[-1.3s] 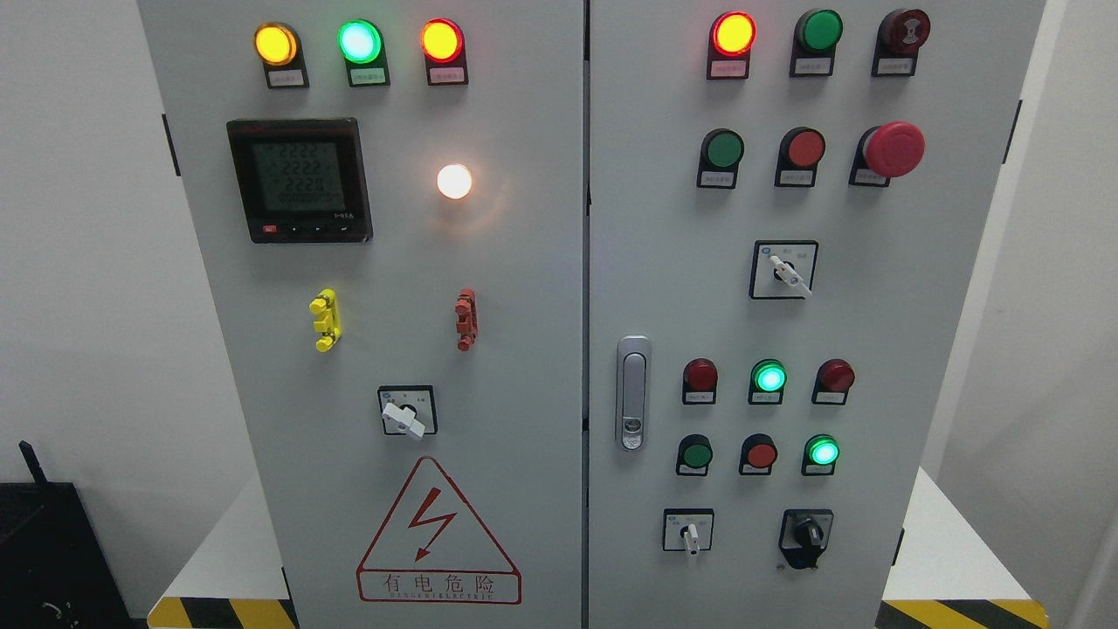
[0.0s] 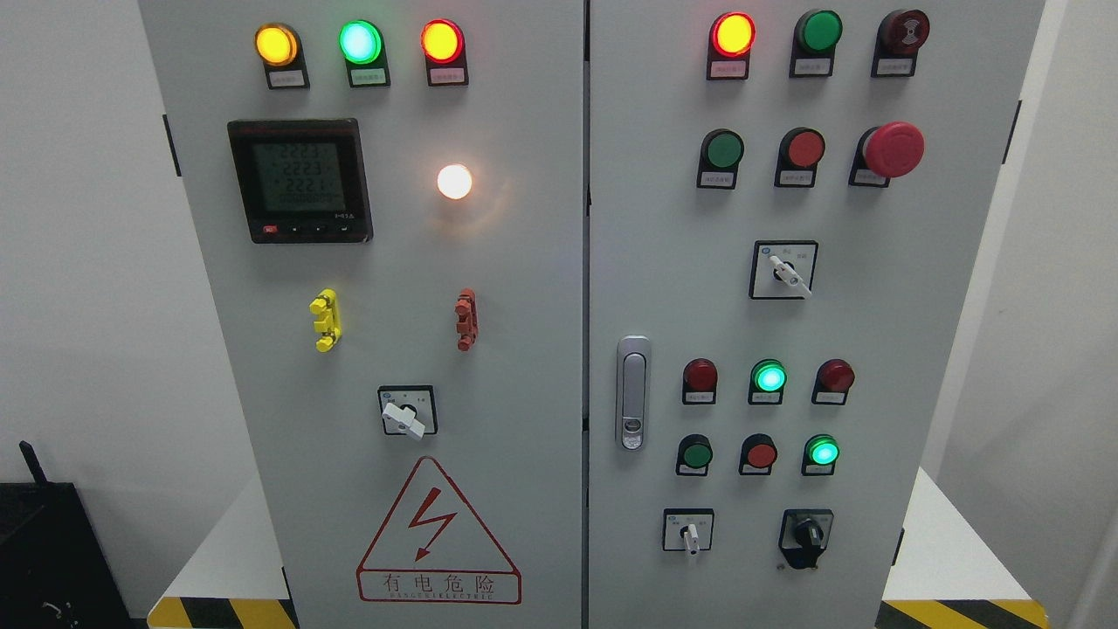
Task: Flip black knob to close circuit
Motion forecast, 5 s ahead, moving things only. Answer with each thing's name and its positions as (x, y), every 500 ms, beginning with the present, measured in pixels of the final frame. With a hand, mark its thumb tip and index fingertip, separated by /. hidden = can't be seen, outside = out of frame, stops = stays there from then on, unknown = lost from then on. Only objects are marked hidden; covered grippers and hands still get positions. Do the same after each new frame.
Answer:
grey five-fingered robot hand: outside outside outside outside (812, 626)/(886, 611) (801, 608)/(875, 587) (793, 584)/(867, 569) (783, 563)/(859, 554) (787, 564)/(857, 549) (796, 560)/(864, 548) (801, 558)/(871, 544)

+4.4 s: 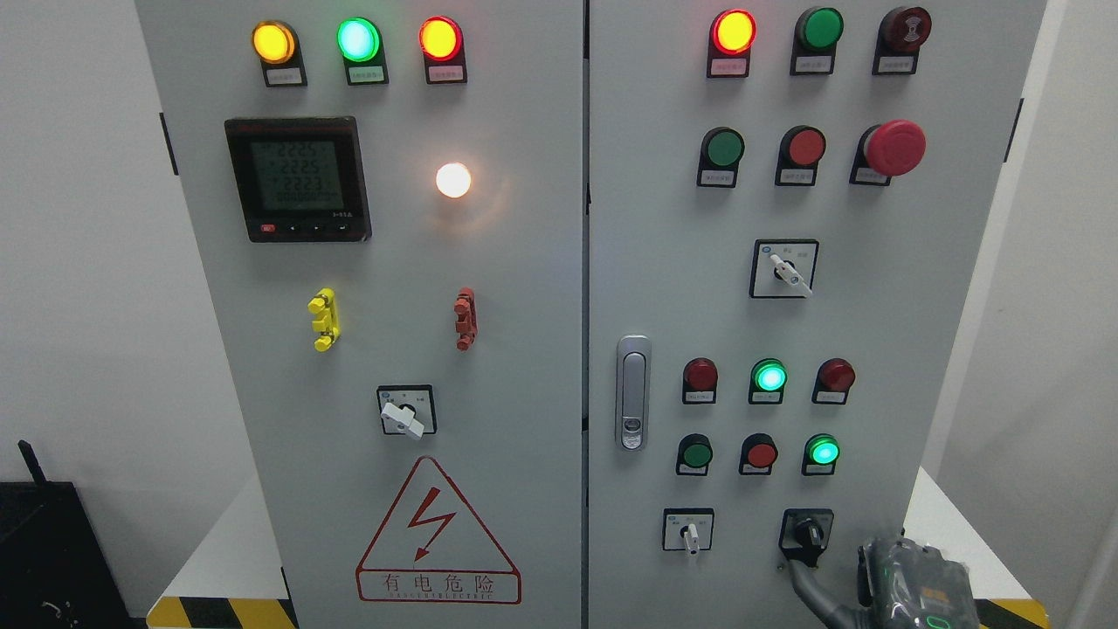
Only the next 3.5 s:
grey five-fingered robot hand: (795, 561)/(863, 549) (801, 558)/(870, 545) (807, 556)/(877, 542) (813, 557)/(884, 542) (811, 559)/(883, 547) (797, 572)/(867, 564) (777, 596)/(842, 589) outside

